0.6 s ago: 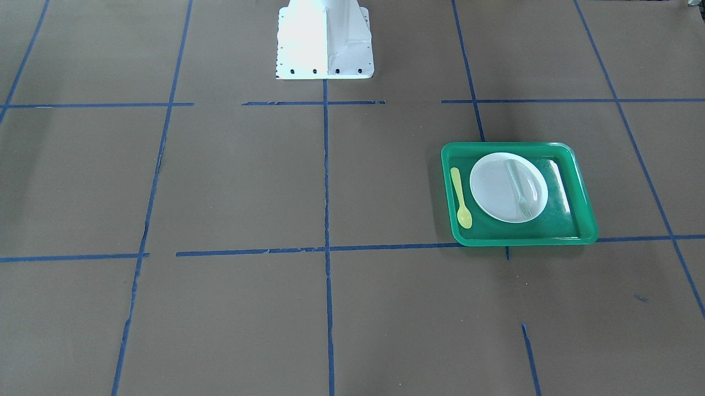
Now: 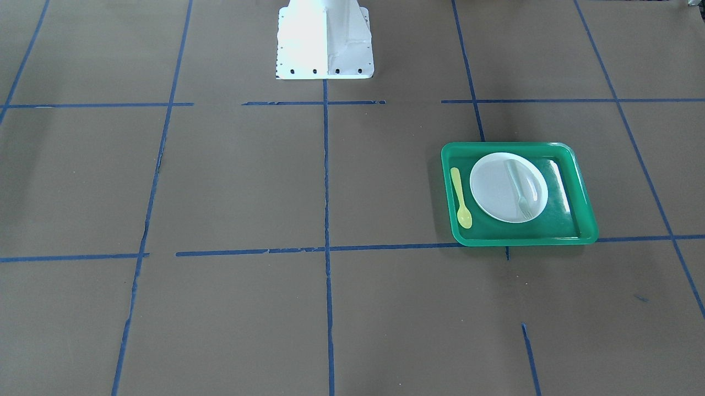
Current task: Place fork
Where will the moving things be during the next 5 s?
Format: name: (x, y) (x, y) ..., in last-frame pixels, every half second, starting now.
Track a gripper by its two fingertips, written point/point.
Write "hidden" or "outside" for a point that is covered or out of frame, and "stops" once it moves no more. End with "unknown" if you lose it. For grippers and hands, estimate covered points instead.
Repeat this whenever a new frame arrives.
pale green plastic fork: (518, 188) (518, 188) (518, 188) (518, 188) (518, 188) (518, 188) (518, 188) (525, 189) (544, 190) (563, 192) (567, 194)
robot's left gripper: outside outside (670, 155)/(631, 152) (578, 174)/(541, 175) (552, 185)/(519, 186) (539, 187)/(511, 187) (531, 188)/(507, 188) (522, 188)/(514, 188) (530, 188)/(524, 188) (569, 190)/(563, 190) (570, 197)/(564, 197)

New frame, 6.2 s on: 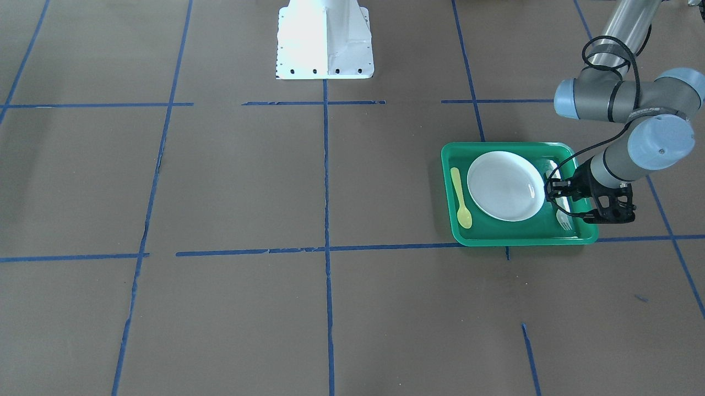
robot's left gripper: (571, 196)/(548, 196) (618, 202)/(591, 202) outside/(692, 189) outside outside outside outside outside stops

